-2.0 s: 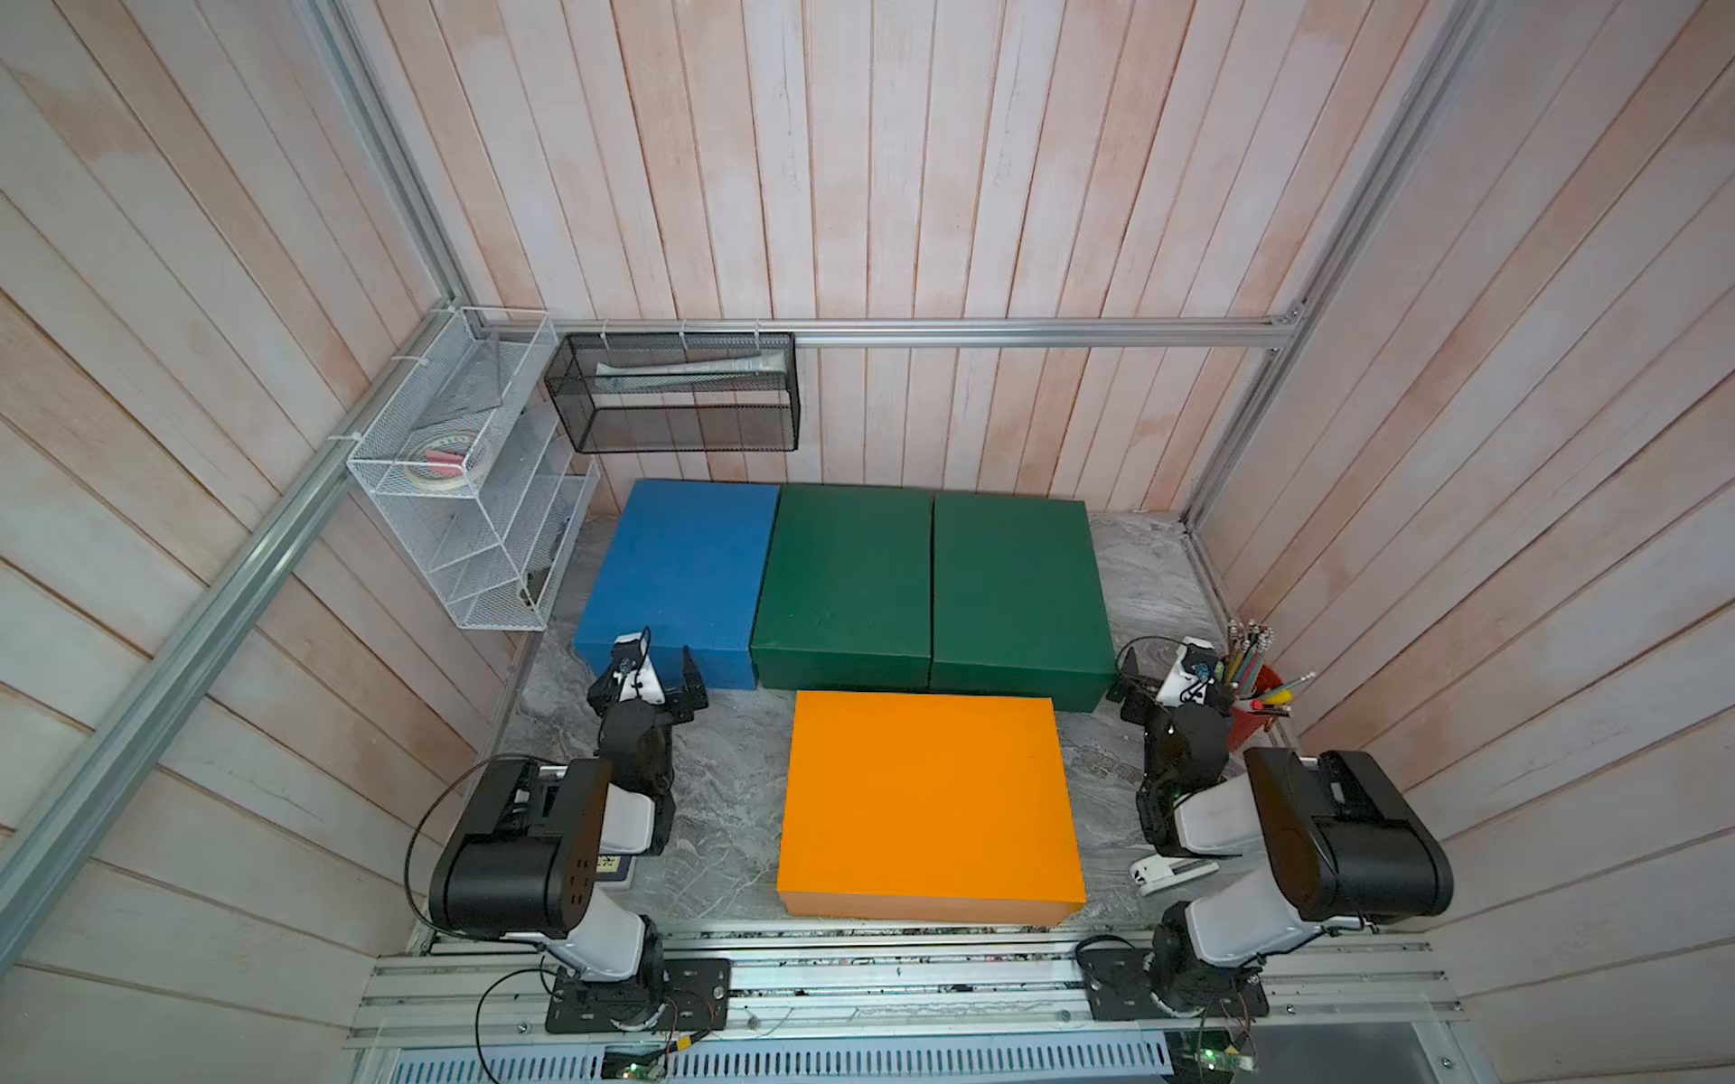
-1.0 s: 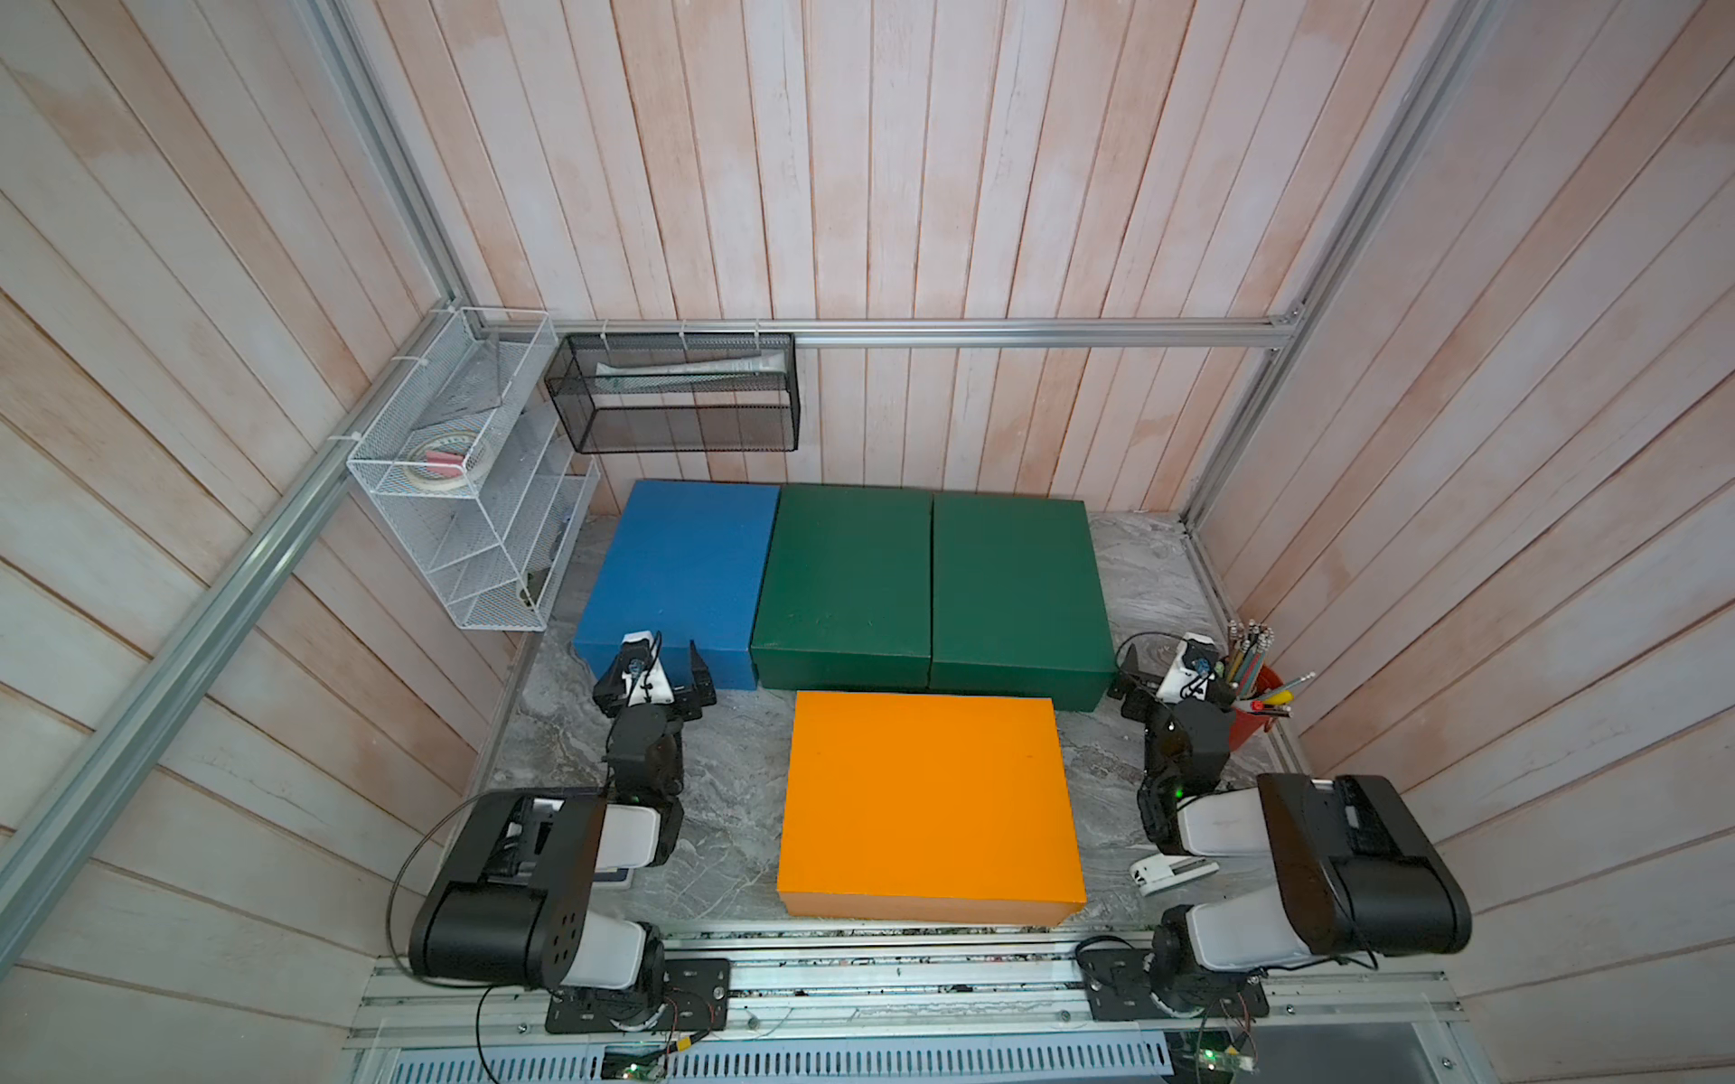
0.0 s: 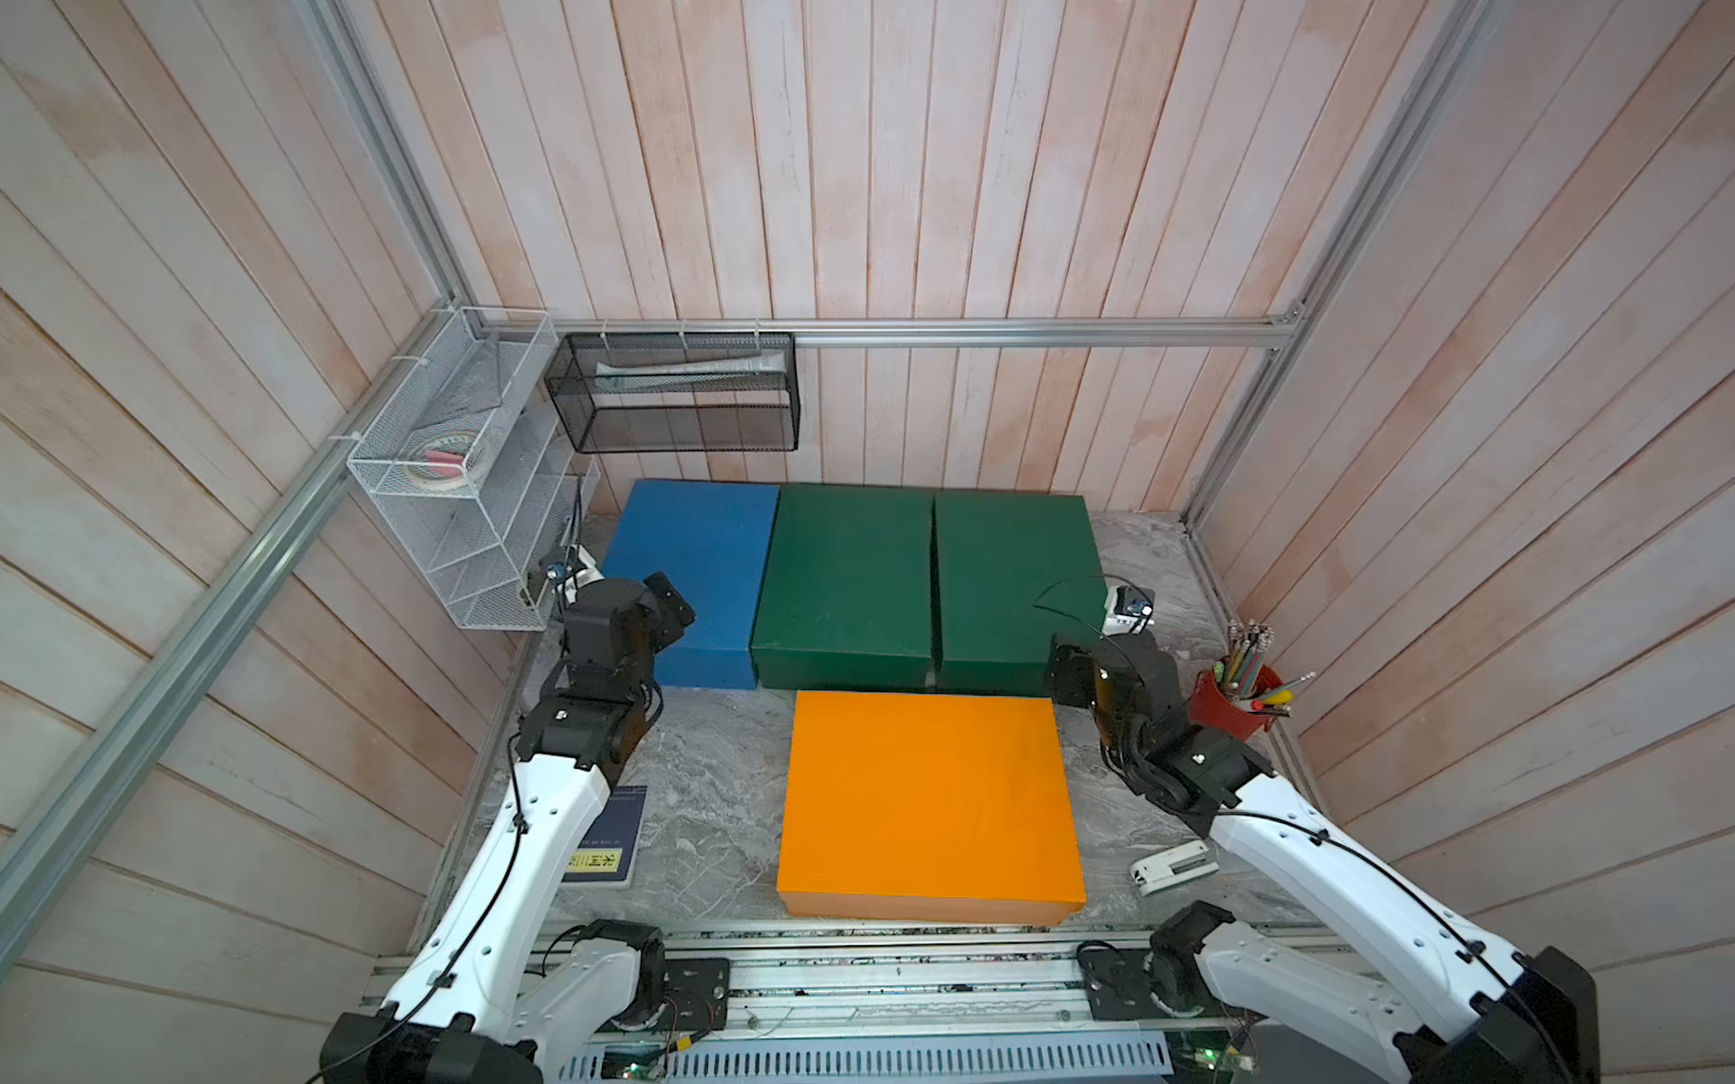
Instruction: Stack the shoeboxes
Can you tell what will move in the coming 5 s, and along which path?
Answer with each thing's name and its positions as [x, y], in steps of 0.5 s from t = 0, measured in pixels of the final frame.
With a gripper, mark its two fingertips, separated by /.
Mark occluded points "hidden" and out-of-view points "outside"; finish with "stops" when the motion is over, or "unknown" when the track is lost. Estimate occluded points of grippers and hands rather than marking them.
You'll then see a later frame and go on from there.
orange shoebox: [930, 805] [930, 805] [927, 808] [927, 808] [930, 808] [930, 808] [927, 810] [914, 799] [907, 716] [901, 632] [898, 592]
robot's left gripper: [605, 615]/[662, 578] [657, 659]/[708, 626] [740, 741]/[785, 710] [785, 790]/[830, 757] [795, 791]/[841, 756] [792, 788]/[838, 752] [786, 788]/[832, 752] [771, 786]/[819, 749] [756, 721]/[808, 685] [756, 638]/[808, 604] [761, 571]/[814, 543]
robot's right gripper: [1058, 636]/[1118, 646] [1023, 710]/[1077, 716] [1006, 737]/[1059, 748] [1009, 773]/[1059, 795] [1005, 772]/[1051, 798] [1006, 765]/[1052, 792] [1003, 770]/[1049, 795] [993, 754]/[1040, 775] [988, 682]/[1037, 700] [983, 581]/[1025, 602] [966, 502]/[1001, 525]

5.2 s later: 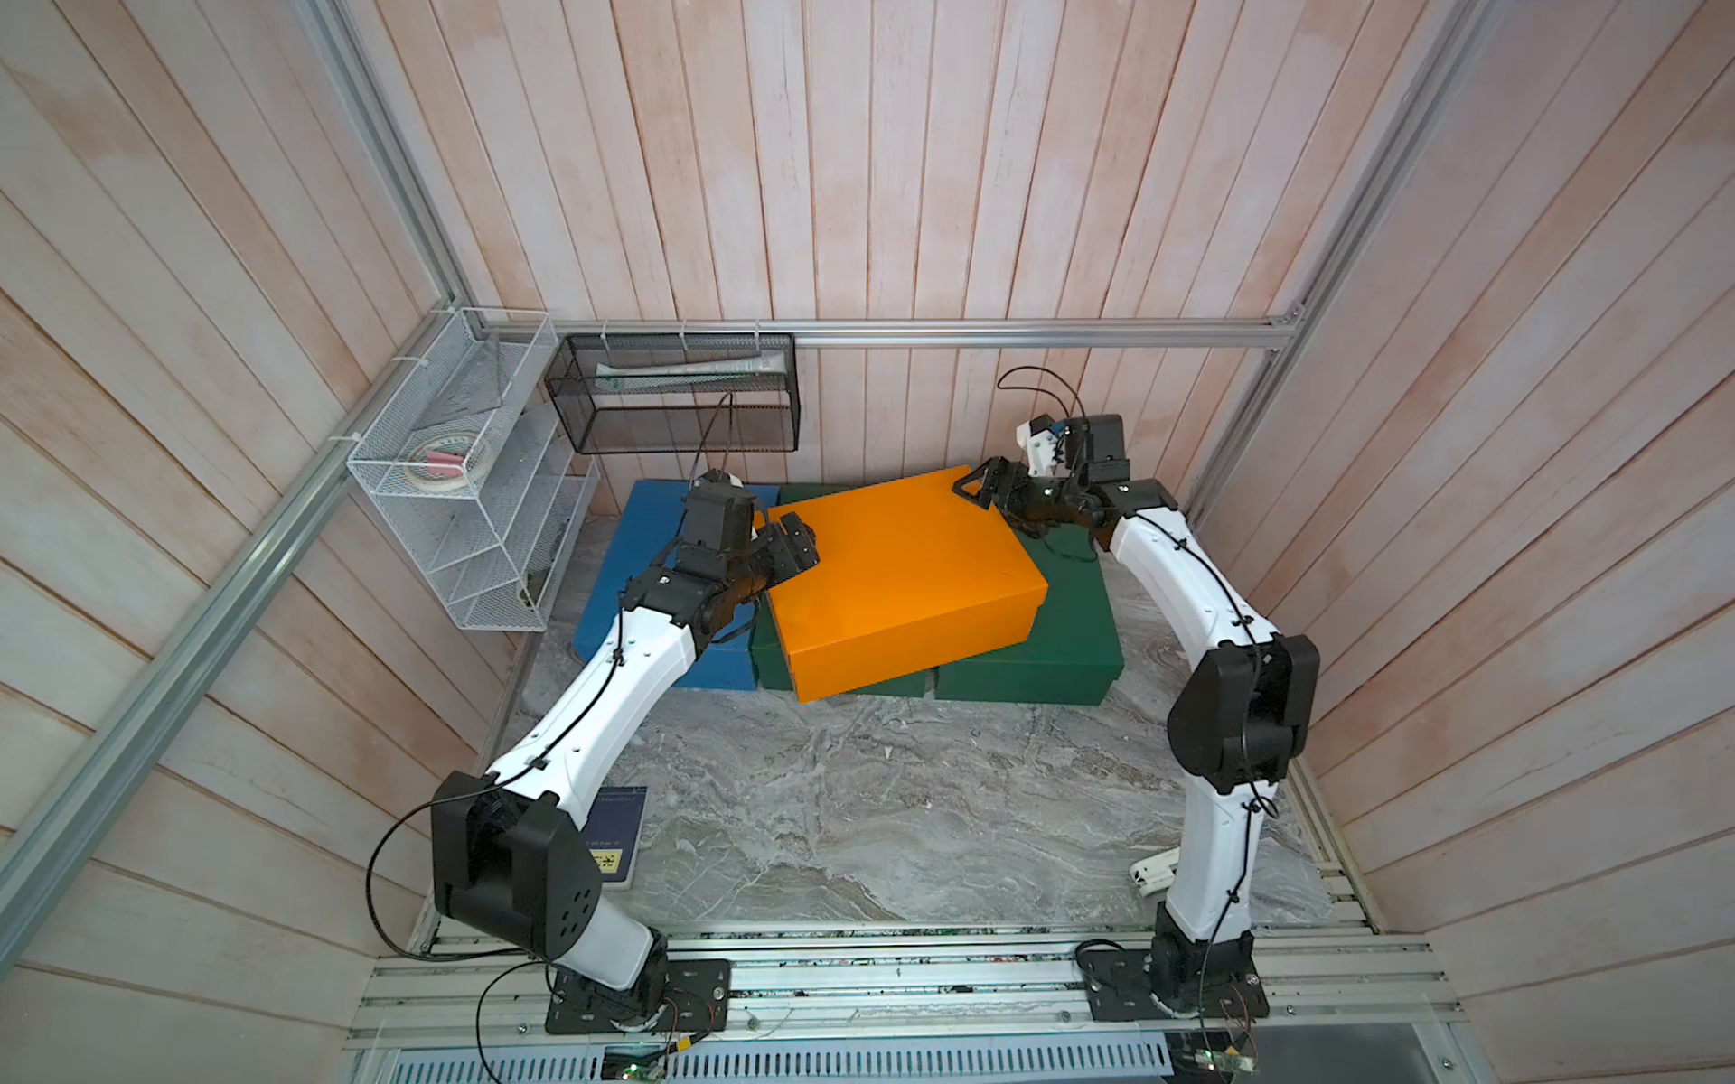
orange shoebox: [897, 580] [897, 580] [897, 580] [897, 580] [897, 580] [897, 572] [896, 562] [895, 558] [891, 547] [882, 528] [878, 520]
robot's left gripper: [759, 561]/[812, 533] [740, 546]/[794, 520] [697, 497]/[740, 478] [708, 498]/[753, 477] [718, 501]/[761, 482] [732, 524]/[765, 506] [731, 516]/[762, 500] [740, 505]/[756, 498] [738, 529]/[764, 514] [732, 549]/[760, 532] [720, 518]/[750, 498]
robot's right gripper: [955, 486]/[988, 508] [1000, 430]/[1042, 449] [1030, 541]/[1031, 541] [1012, 644]/[1013, 645] [1034, 630]/[1034, 630] [1019, 603]/[1020, 603] [1016, 579]/[1017, 579] [1028, 581]/[1028, 581] [1012, 557]/[1017, 558] [970, 529]/[1006, 532] [1034, 464]/[1070, 476]

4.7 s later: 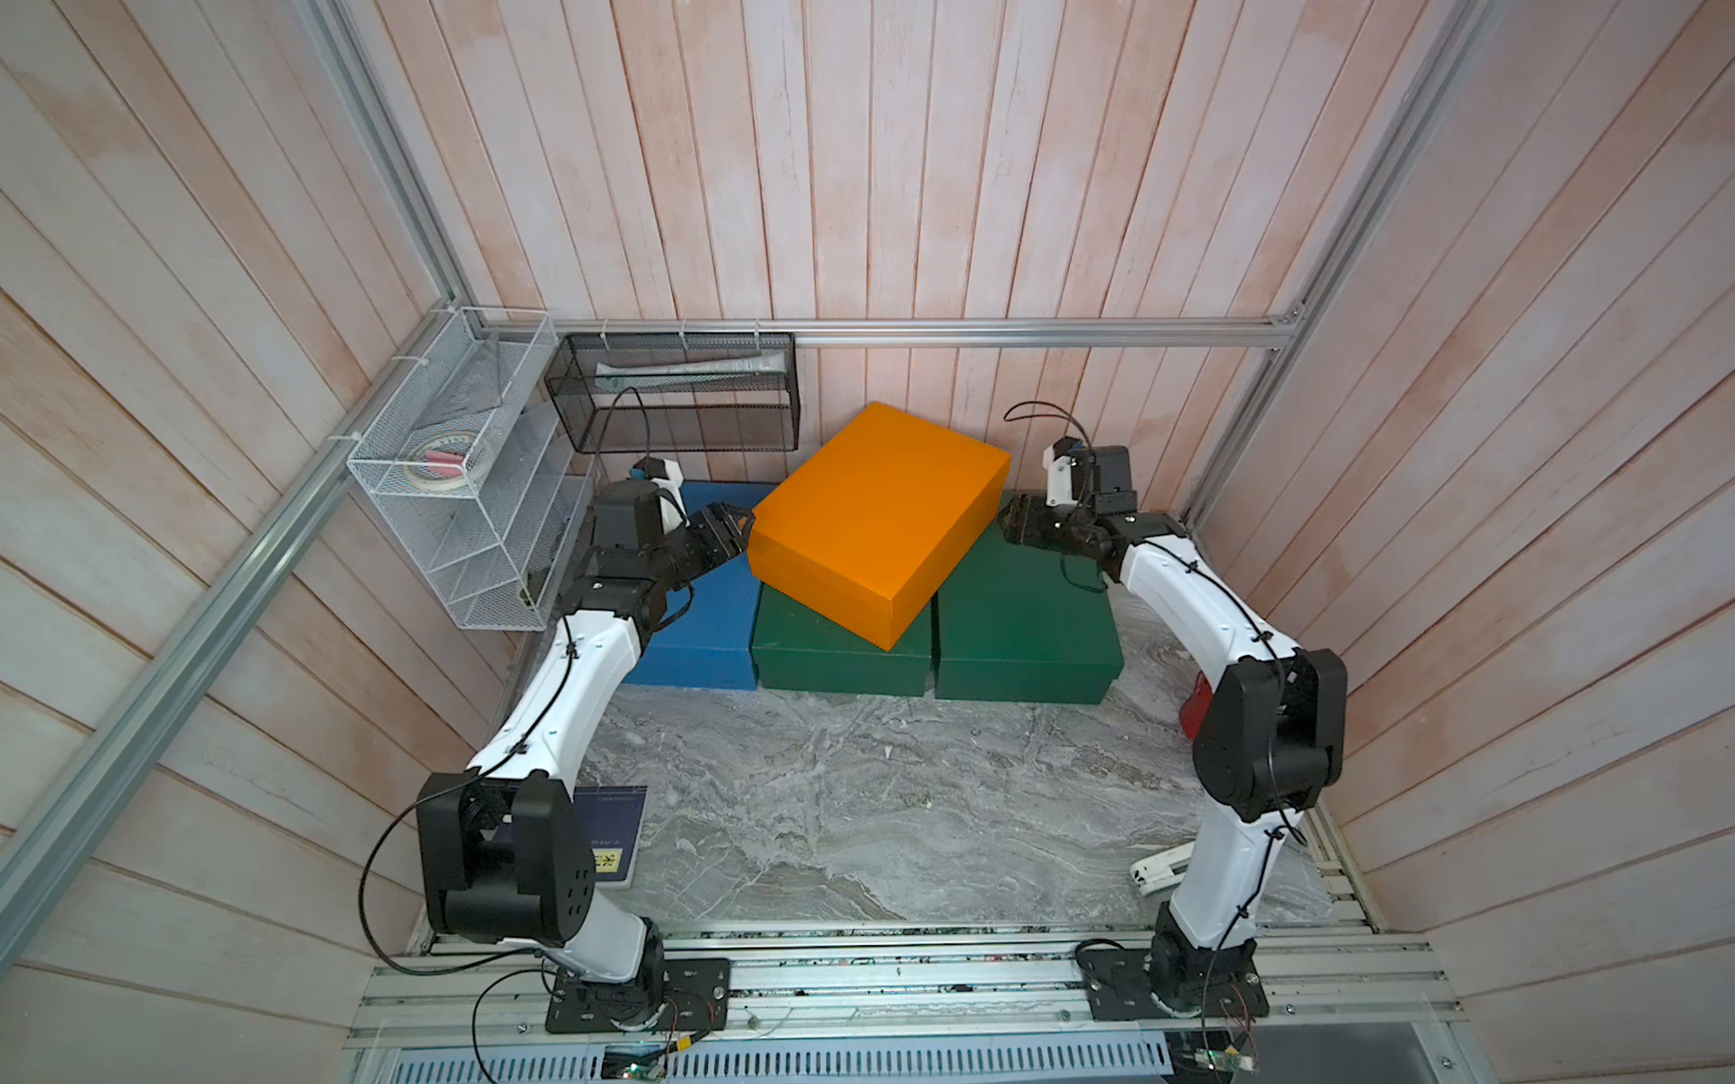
orange shoebox: [878, 520] [878, 520] [872, 527] [866, 533] [859, 532] [849, 531] [839, 531] [835, 531] [835, 531] [830, 531] [844, 537]
robot's left gripper: [720, 534]/[751, 515] [730, 521]/[758, 499] [749, 547]/[768, 521] [769, 553]/[789, 527] [745, 572]/[766, 546] [716, 585]/[738, 555] [736, 573]/[755, 542] [743, 562]/[763, 531] [735, 557]/[759, 526] [738, 554]/[763, 524] [751, 563]/[777, 534]
robot's right gripper: [1000, 517]/[1037, 524] [1022, 452]/[1057, 463] [1000, 455]/[1031, 467] [967, 492]/[997, 504] [943, 495]/[973, 505] [929, 504]/[959, 513] [927, 523]/[959, 532] [923, 554]/[956, 564] [934, 575]/[964, 583] [926, 582]/[957, 588] [934, 605]/[969, 612]

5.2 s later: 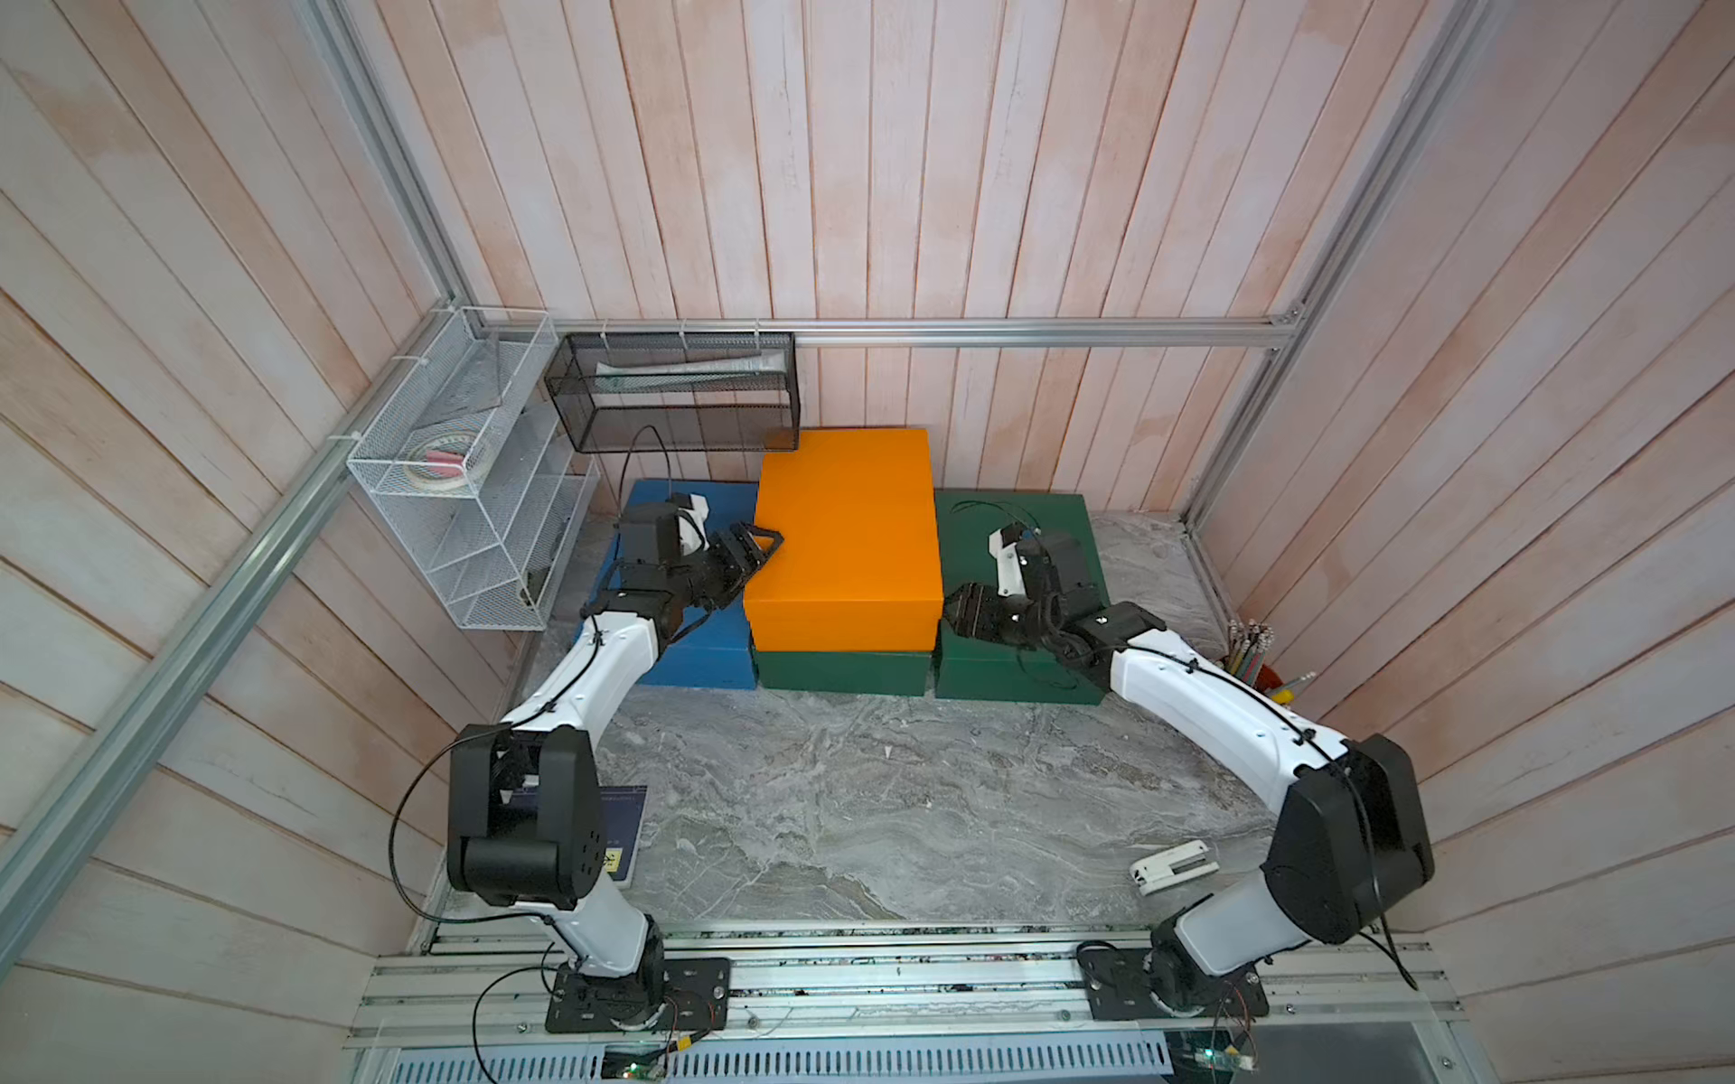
robot's left gripper: [755, 567]/[781, 538] [712, 563]/[743, 532] [693, 590]/[730, 561] [748, 649]/[793, 640] [811, 668]/[860, 667] [747, 624]/[805, 614] [789, 637]/[844, 631] [788, 637]/[843, 630] [788, 636]/[843, 629] [786, 635]/[841, 628] [734, 634]/[796, 617]
robot's right gripper: [942, 606]/[976, 613] [960, 631]/[994, 637] [969, 645]/[1003, 650] [1039, 627]/[1073, 639] [1057, 603]/[1091, 616] [988, 629]/[1015, 635] [954, 661]/[960, 662] [940, 665]/[942, 666] [953, 652]/[953, 652] [982, 641]/[983, 641] [946, 615]/[946, 615]

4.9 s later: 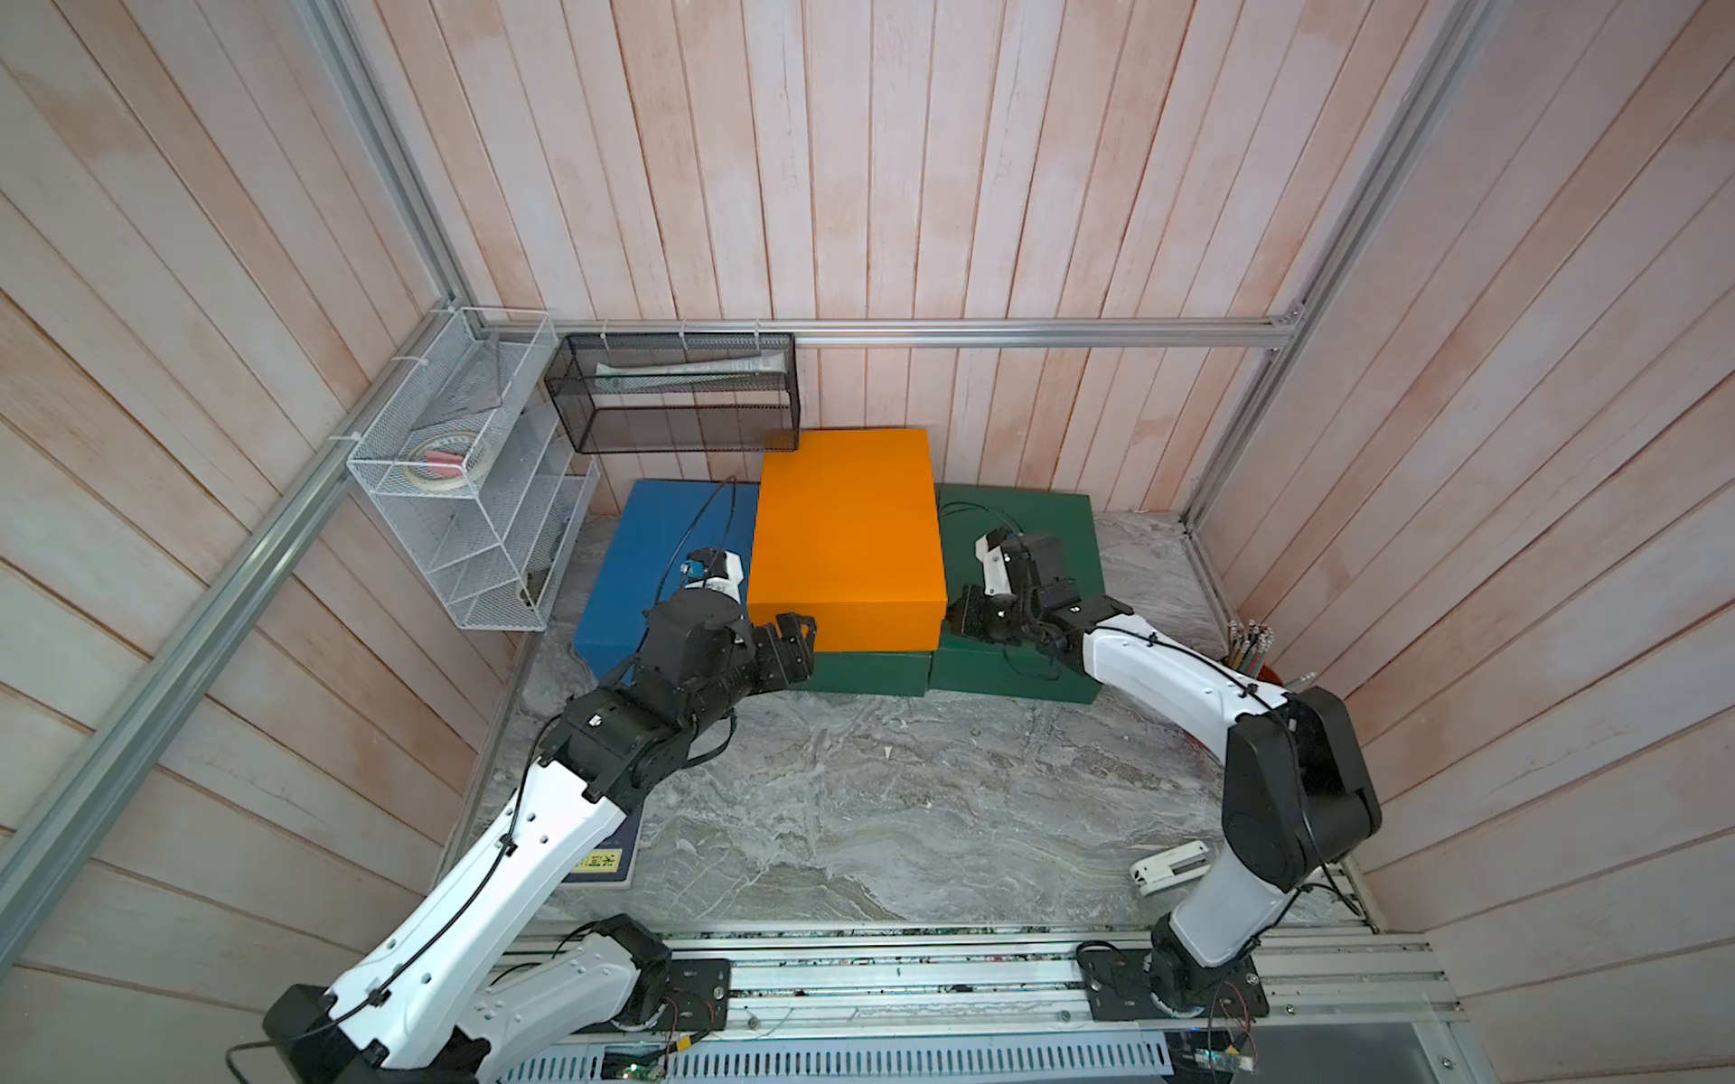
robot's left gripper: [751, 637]/[812, 624] [690, 641]/[749, 613] [673, 657]/[727, 624] [648, 633]/[700, 598] [669, 598]/[708, 564] [720, 590]/[755, 559] [722, 602]/[749, 576] [726, 625]/[733, 618] [756, 644]/[759, 641] [743, 640]/[746, 637] [766, 639]/[769, 637]

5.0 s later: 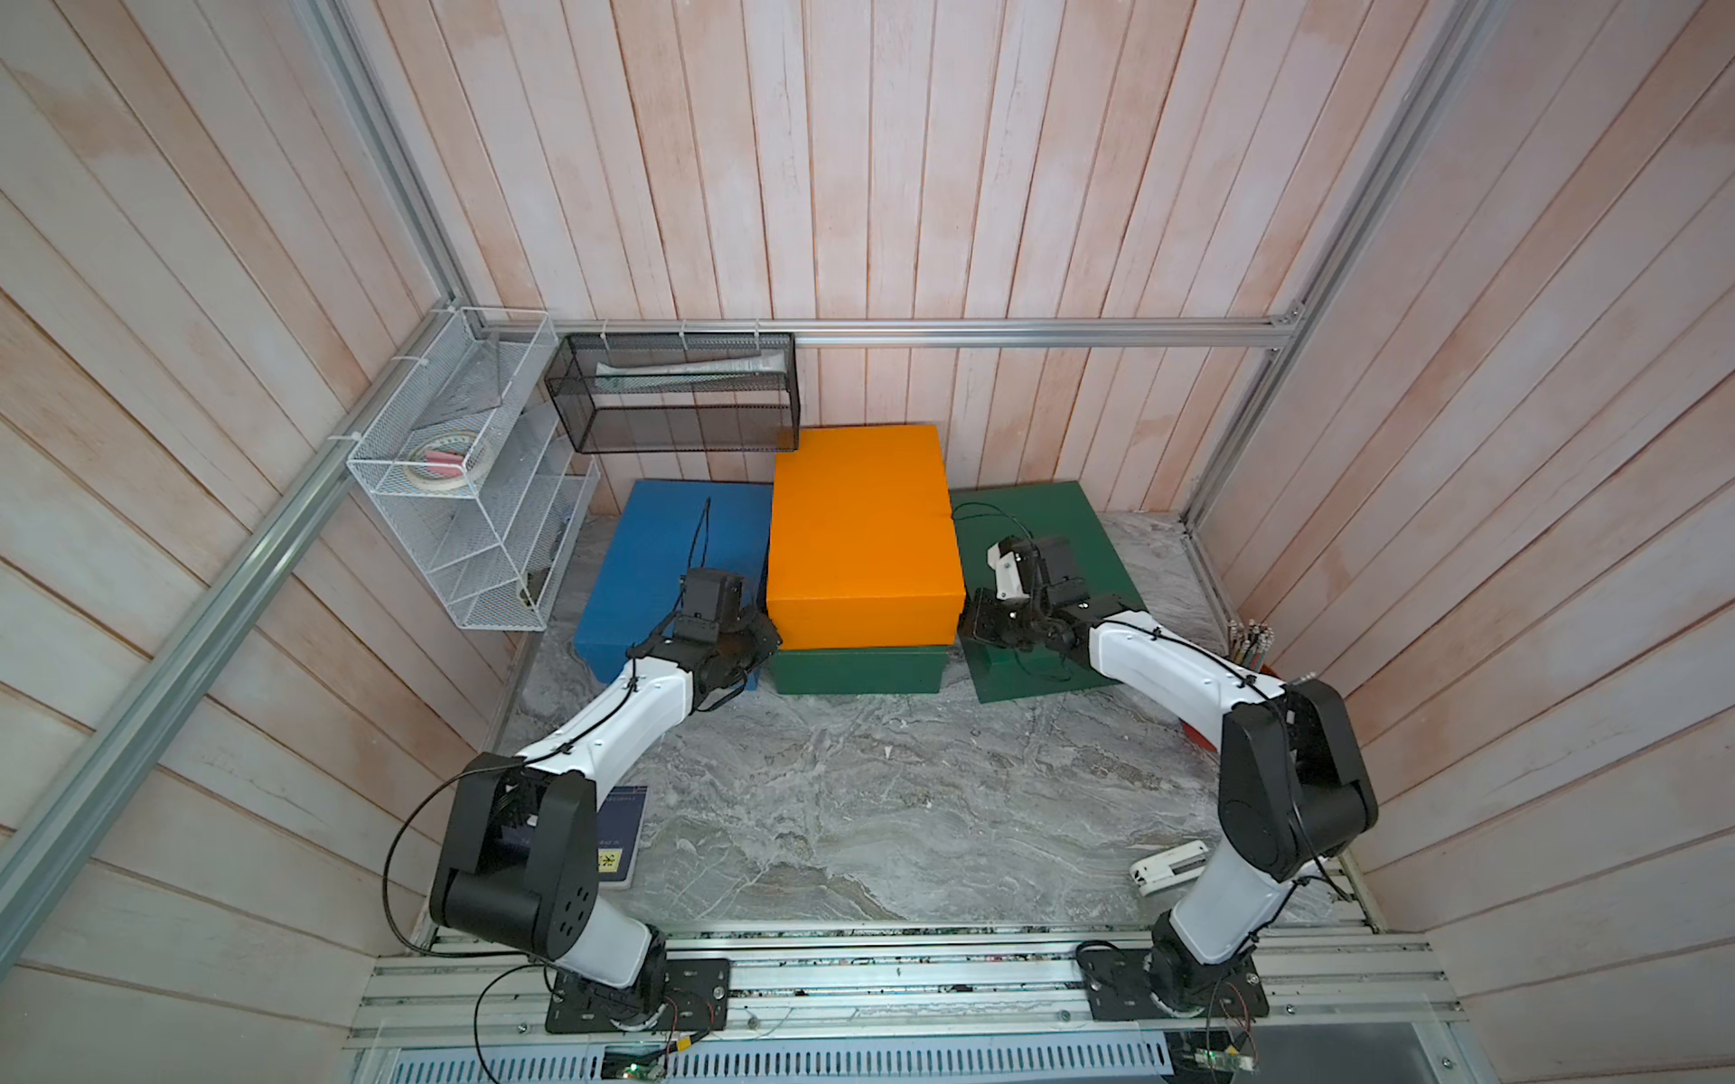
robot's right gripper: [960, 621]/[960, 621] [956, 621]/[956, 621] [954, 646]/[955, 646] [948, 648]/[948, 648] [955, 642]/[956, 642] [954, 659]/[954, 659] [943, 668]/[943, 668] [988, 653]/[988, 653] [982, 601]/[982, 601] [952, 614]/[953, 615] [949, 617]/[949, 617]

